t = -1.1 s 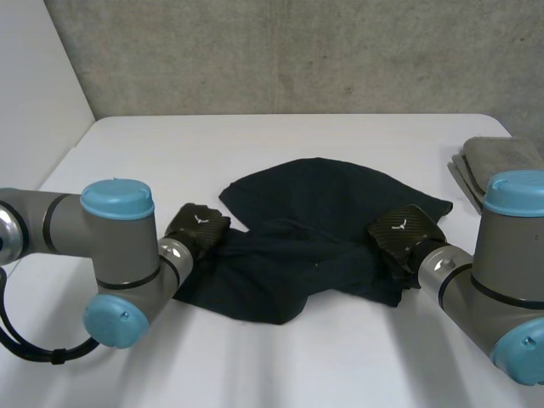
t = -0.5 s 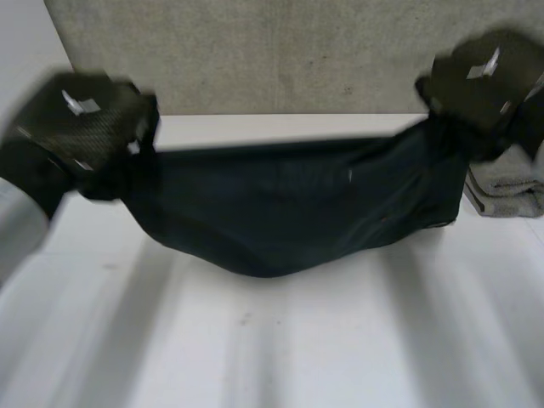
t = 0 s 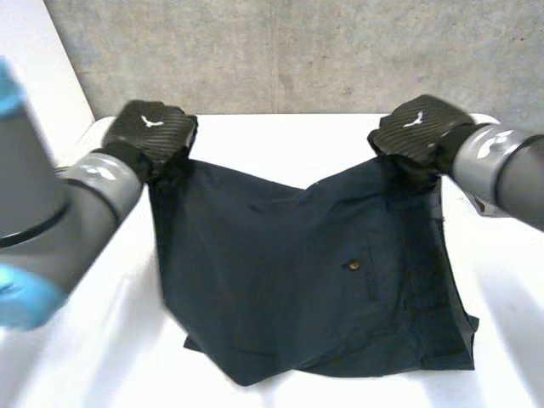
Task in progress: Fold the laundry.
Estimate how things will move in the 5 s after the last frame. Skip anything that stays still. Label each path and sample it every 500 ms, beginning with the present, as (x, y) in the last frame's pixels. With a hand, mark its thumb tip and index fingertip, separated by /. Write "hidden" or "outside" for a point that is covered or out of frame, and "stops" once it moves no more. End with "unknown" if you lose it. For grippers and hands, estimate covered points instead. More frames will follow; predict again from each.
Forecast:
dark navy shorts: (309, 272) (286, 43) (290, 160) (295, 278) (301, 282) (308, 258) (315, 234) (341, 236) (358, 239) (335, 248) (322, 253)
left robot hand: (179, 167)/(187, 156) outside outside (178, 360)/(174, 342) (187, 307)/(189, 271) (197, 242)/(207, 182) (207, 176)/(225, 93) (207, 197)/(224, 114) (215, 221)/(231, 139) (256, 254)/(269, 181) (274, 254)/(294, 193)
right robot hand: (389, 164)/(378, 152) outside outside (396, 372)/(393, 354) (400, 330)/(394, 306) (406, 277)/(395, 247) (411, 224)/(397, 188) (406, 210)/(387, 183) (397, 206)/(375, 182) (377, 245)/(358, 200) (380, 265)/(362, 202)

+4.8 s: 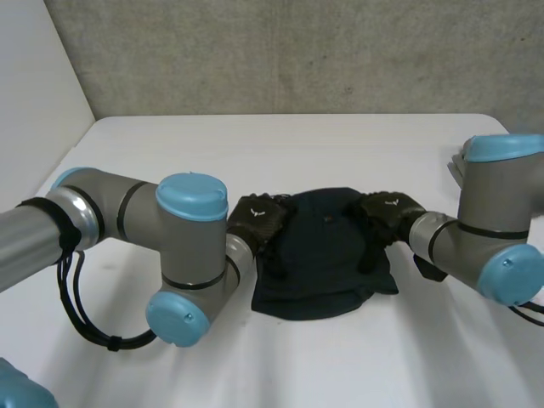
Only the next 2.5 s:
dark navy shorts: (322, 253) (322, 253) (327, 244) (364, 218) (440, 184) (501, 157)
left robot hand: (280, 274)/(292, 207) (276, 225)/(308, 154) (282, 203)/(326, 113) (278, 218)/(320, 130) (274, 229)/(314, 144) (272, 237)/(309, 155)
right robot hand: (366, 269)/(348, 211) (373, 285)/(352, 215) (355, 292)/(337, 233) (388, 238)/(378, 210) (461, 202)/(451, 177) (518, 173)/(508, 150)

